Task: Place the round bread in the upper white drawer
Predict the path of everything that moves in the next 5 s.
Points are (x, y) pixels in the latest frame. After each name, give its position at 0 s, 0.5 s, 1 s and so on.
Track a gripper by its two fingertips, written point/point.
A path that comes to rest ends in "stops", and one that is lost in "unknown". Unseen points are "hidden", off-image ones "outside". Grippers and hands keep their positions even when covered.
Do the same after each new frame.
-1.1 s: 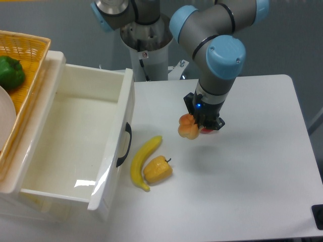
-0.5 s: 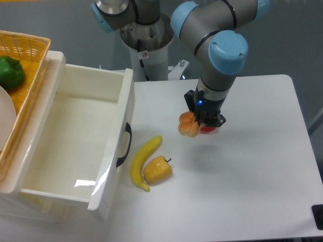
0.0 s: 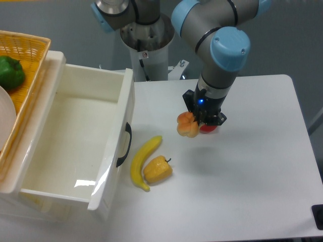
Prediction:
round bread: (188, 125) (187, 123) (179, 119) (166, 113) (144, 105) (118, 103) (94, 112) (82, 120) (81, 132) (76, 154) (75, 154)
gripper: (198, 124)/(195, 121) (198, 120)/(194, 118) (194, 117)/(190, 115) (179, 111)/(174, 109) (158, 95)/(153, 94) (128, 98)/(122, 96) (105, 110)/(99, 108) (93, 118)/(84, 114) (94, 124)/(71, 111) (91, 125)/(68, 112) (99, 125)/(76, 112)

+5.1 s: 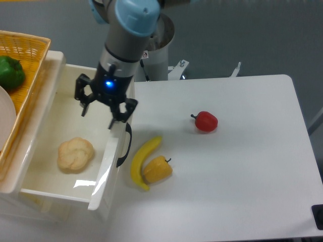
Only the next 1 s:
gripper: (108, 125)/(84, 113) (143, 129)/(117, 117) (185, 128)/(154, 117)

